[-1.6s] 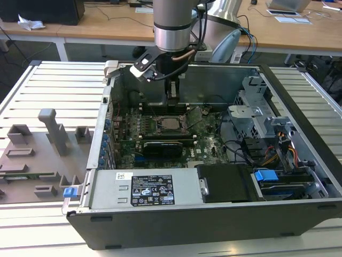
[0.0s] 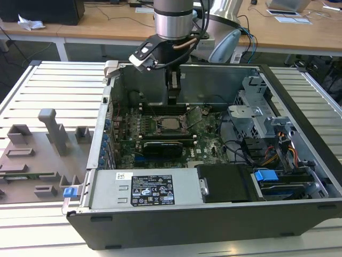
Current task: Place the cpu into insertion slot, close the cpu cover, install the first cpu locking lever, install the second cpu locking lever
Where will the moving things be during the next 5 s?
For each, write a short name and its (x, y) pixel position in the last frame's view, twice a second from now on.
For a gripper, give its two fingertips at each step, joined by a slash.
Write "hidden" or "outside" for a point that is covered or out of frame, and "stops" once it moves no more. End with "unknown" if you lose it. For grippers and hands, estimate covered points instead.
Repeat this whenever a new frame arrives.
gripper: (172, 104)/(172, 104) (172, 100)/(172, 100) (173, 97)/(173, 97) (173, 97)/(173, 97) (175, 97)/(175, 97) (181, 97)/(181, 97) (190, 97)/(190, 97) (200, 97)/(200, 97) (208, 97)/(208, 97) (213, 97)/(213, 97) (217, 97)/(217, 97)

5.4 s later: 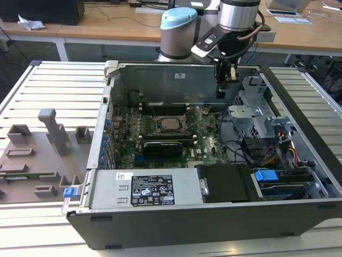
gripper: (220, 97)/(220, 97) (220, 98)/(220, 98) (217, 99)/(217, 99) (218, 100)/(218, 100) (217, 102)/(217, 102) (217, 103)/(217, 103) (216, 105)/(216, 105) (216, 106)/(216, 106) (216, 107)/(216, 107) stops

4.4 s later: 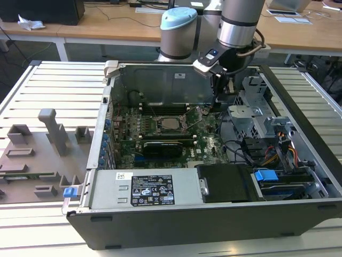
gripper: (216, 108)/(216, 107) (215, 108)/(215, 108) (215, 110)/(215, 109) (215, 111)/(215, 111) (214, 112)/(214, 112) (214, 113)/(214, 113) (212, 114)/(212, 113) (208, 114)/(208, 114) (205, 114)/(205, 114) (203, 114)/(203, 114) (201, 114)/(200, 114)

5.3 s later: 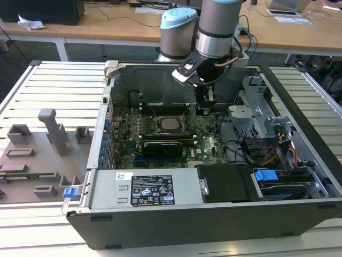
metal CPU socket cover: (188, 116) (186, 116) (184, 116) (183, 116) (175, 121) (170, 124) stops
gripper: (199, 114)/(199, 114) (196, 114)/(196, 114) (193, 114)/(193, 114) (191, 114)/(191, 114) (188, 114)/(188, 114) (187, 114)/(186, 114) (182, 115)/(182, 115) (178, 115)/(178, 115) (175, 115)/(175, 115) (173, 115)/(173, 115) (170, 117)/(170, 117)

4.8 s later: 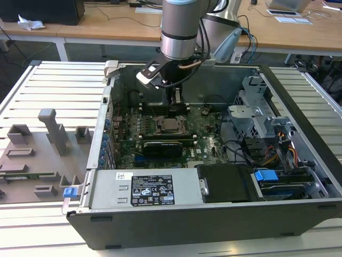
gripper: (171, 116)/(171, 116) (165, 120)/(165, 119) (161, 121)/(161, 121) (159, 123)/(159, 123) (159, 124)/(159, 124) (161, 124)/(161, 124) (167, 124)/(167, 124) (173, 122)/(173, 122) (173, 118)/(173, 118) (173, 116)/(173, 116) (174, 114)/(173, 114)

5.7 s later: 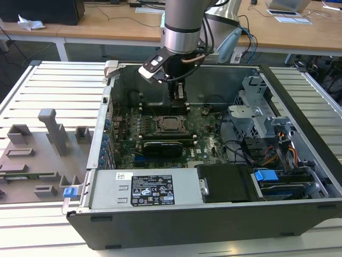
gripper: (174, 112)/(174, 112) (174, 110)/(174, 110) (174, 107)/(174, 107) (175, 104)/(175, 104) (175, 99)/(175, 98) (176, 94)/(176, 94) stops

